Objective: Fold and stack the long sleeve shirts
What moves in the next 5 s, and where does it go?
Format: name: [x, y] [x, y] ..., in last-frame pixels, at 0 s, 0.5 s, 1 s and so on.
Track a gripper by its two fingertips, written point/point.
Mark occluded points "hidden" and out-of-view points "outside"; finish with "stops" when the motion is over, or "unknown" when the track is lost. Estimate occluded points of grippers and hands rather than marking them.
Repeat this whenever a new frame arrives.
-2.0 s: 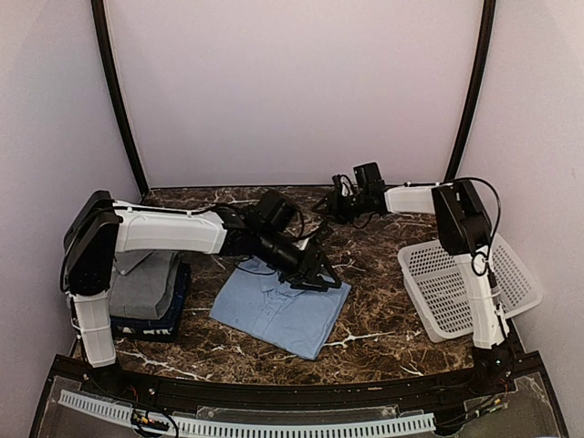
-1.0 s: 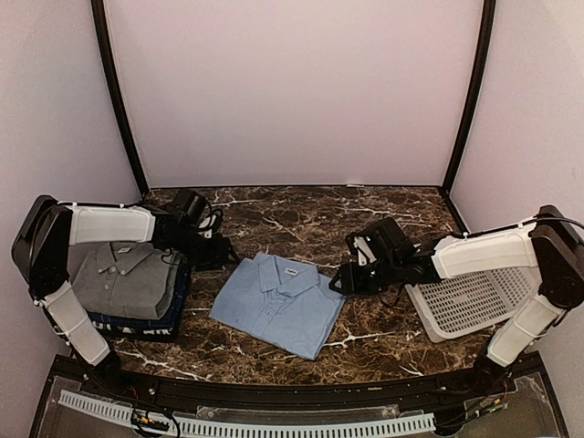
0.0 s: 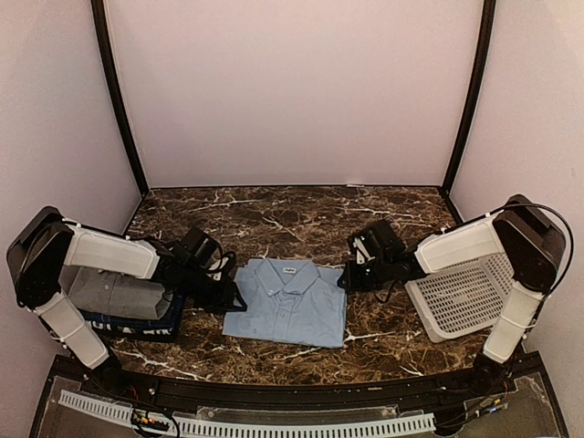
light blue collared shirt: [287, 302] [291, 301] [294, 301] [297, 300] [299, 299] [299, 299] [301, 299] [303, 298] [304, 298] [304, 298] [308, 292]
robot's left gripper: [235, 310]/[245, 308] [235, 303]/[246, 301] [252, 280]/[259, 278] [252, 269]/[258, 267] [255, 268]/[260, 267] [255, 268]/[260, 267] [255, 268]/[260, 267] [255, 268]/[259, 267] [254, 267]/[261, 265] [234, 233]/[253, 228] [209, 243]/[230, 238]
robot's right gripper: [339, 283]/[344, 283] [342, 260]/[352, 260] [334, 305]/[340, 304] [342, 327]/[347, 326] [342, 311]/[352, 311] [347, 270]/[355, 270] [348, 276]/[351, 276] [353, 274]/[353, 274] [352, 269]/[363, 270] [287, 278]/[307, 274] [278, 306]/[298, 300]

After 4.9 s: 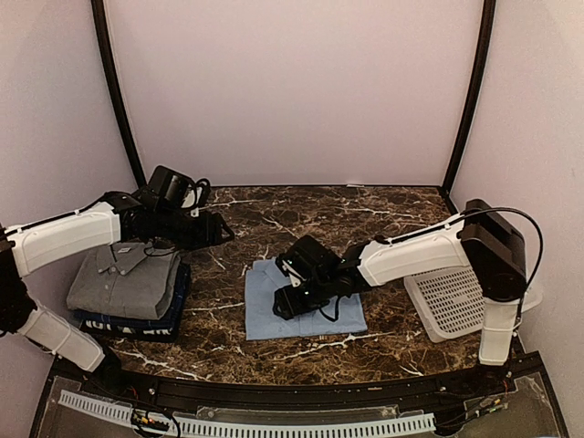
light blue collared shirt: [304, 298] [322, 268] [344, 234] [355, 230] [363, 227] stops
gray collared shirt: [127, 280] [127, 280] [127, 280] [127, 280] [127, 280] [127, 280] [127, 280] [127, 279] [140, 271] [169, 258] [208, 243]
navy plaid shirt: [133, 295] [133, 295] [133, 295] [133, 295] [133, 295] [133, 295] [133, 295] [133, 293] [145, 285] [174, 272] [213, 257]
black shirt with white lettering: [135, 307] [135, 307] [135, 307] [135, 307] [135, 307] [135, 307] [135, 307] [134, 305] [148, 297] [176, 284] [213, 269]
robot's left gripper: [213, 241]/[233, 236] [199, 252]/[220, 247] [198, 277]/[221, 273] [187, 298]/[212, 297] [190, 304]/[209, 305] [188, 293]/[203, 296] [183, 288]/[193, 290] [180, 283]/[185, 285] [186, 273]/[187, 273] [228, 254]/[228, 254] [268, 250]/[268, 250]
robot's right gripper: [276, 310]/[296, 304] [299, 271]/[318, 268] [323, 238]/[340, 237] [336, 229]/[360, 230] [334, 194]/[360, 196] [333, 195]/[359, 197] [335, 199]/[361, 201] [335, 202]/[361, 204] [336, 202]/[362, 204] [343, 201]/[370, 203] [377, 195]/[405, 202]

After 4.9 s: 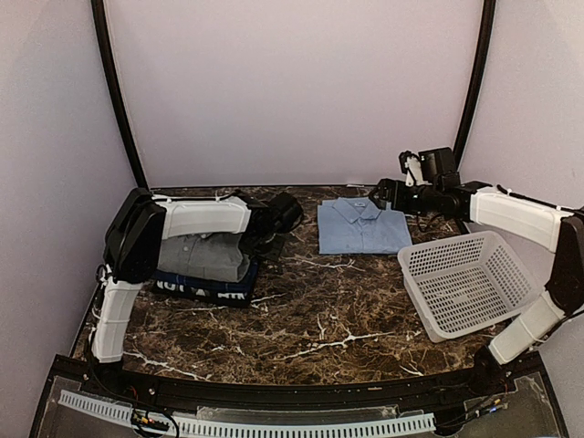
light blue collared shirt: [363, 227] [363, 227] [363, 227] [363, 227] [363, 227] [364, 227] [366, 226] [367, 217] [356, 201] [304, 199] [265, 210]
gray collared shirt: [202, 245] [226, 236] [239, 231] stops
navy plaid shirt: [206, 259] [229, 250] [241, 245] stops
black shirt with white lettering: [206, 272] [229, 263] [241, 258] stops
robot's left gripper: [261, 252]/[261, 252] [286, 242]/[287, 242] [299, 232]/[309, 234] [312, 219]/[328, 219] [313, 229]/[329, 229] [324, 233]/[334, 232] [333, 234]/[333, 234] [338, 214]/[339, 214] [335, 187]/[335, 187] [279, 181]/[279, 180] [213, 189]/[214, 189]
robot's right gripper: [370, 196]/[399, 201] [383, 203]/[409, 213] [390, 212]/[414, 219] [399, 215]/[421, 221] [396, 224]/[415, 228] [395, 224]/[408, 227] [396, 225]/[397, 225] [391, 206]/[392, 206] [383, 188]/[383, 188] [337, 186]/[337, 186] [275, 205]/[275, 205]

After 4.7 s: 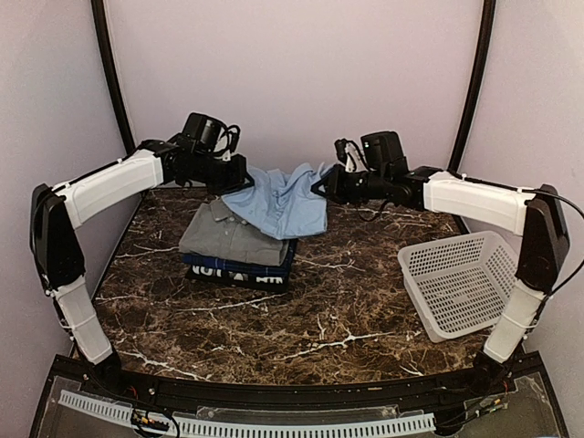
light blue collared shirt: [279, 201] [257, 214] [238, 226] [239, 226] [240, 227] [241, 228] [240, 228] [235, 227] [219, 224] [196, 219] [165, 213]
gray collared shirt: [239, 231] [239, 232] [238, 233] [238, 233] [238, 233] [238, 233] [238, 233] [233, 232] [218, 229] [195, 224] [164, 218]
navy plaid shirt: [241, 245] [241, 245] [241, 245] [241, 245] [241, 245] [241, 245] [241, 245] [236, 244] [221, 240] [199, 234] [169, 226]
black shirt with white lettering: [241, 258] [241, 258] [241, 258] [241, 258] [241, 258] [241, 258] [241, 258] [236, 257] [221, 253] [200, 246] [171, 239]
robot's left gripper: [251, 183]/[251, 183] [206, 198]/[207, 198] [196, 221]/[201, 219] [182, 223]/[195, 219] [181, 214]/[195, 210] [256, 219]/[272, 217] [326, 253]/[345, 255] [315, 264]/[334, 268] [293, 257]/[312, 260] [249, 243]/[267, 244] [212, 235]/[229, 235]
robot's right gripper: [312, 189]/[312, 190] [271, 209]/[272, 209] [275, 230]/[285, 233] [286, 224]/[299, 226] [253, 259]/[263, 258] [288, 271]/[307, 268] [350, 228]/[384, 234] [361, 227]/[396, 234] [360, 232]/[395, 238] [354, 238]/[389, 243] [350, 241]/[385, 245]

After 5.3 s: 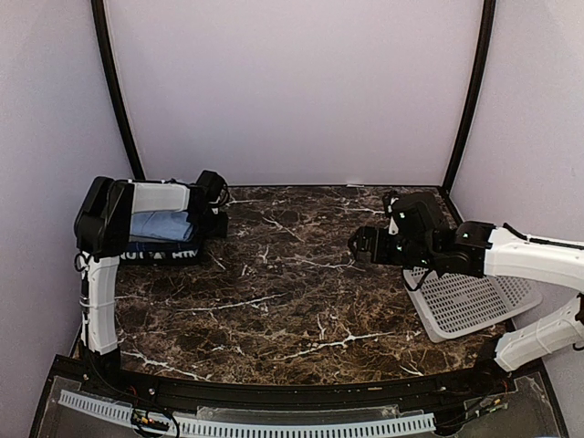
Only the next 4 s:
robot's left gripper: [206, 234]/[223, 235] [219, 222]/[237, 223] [229, 209]/[254, 210] [219, 198]/[244, 197] [212, 195]/[236, 194] stops
robot's right gripper: [350, 242]/[385, 246] [350, 242]/[385, 246] [349, 232]/[385, 236] [354, 212]/[389, 216] [357, 201]/[393, 205] [361, 193]/[397, 196] stops

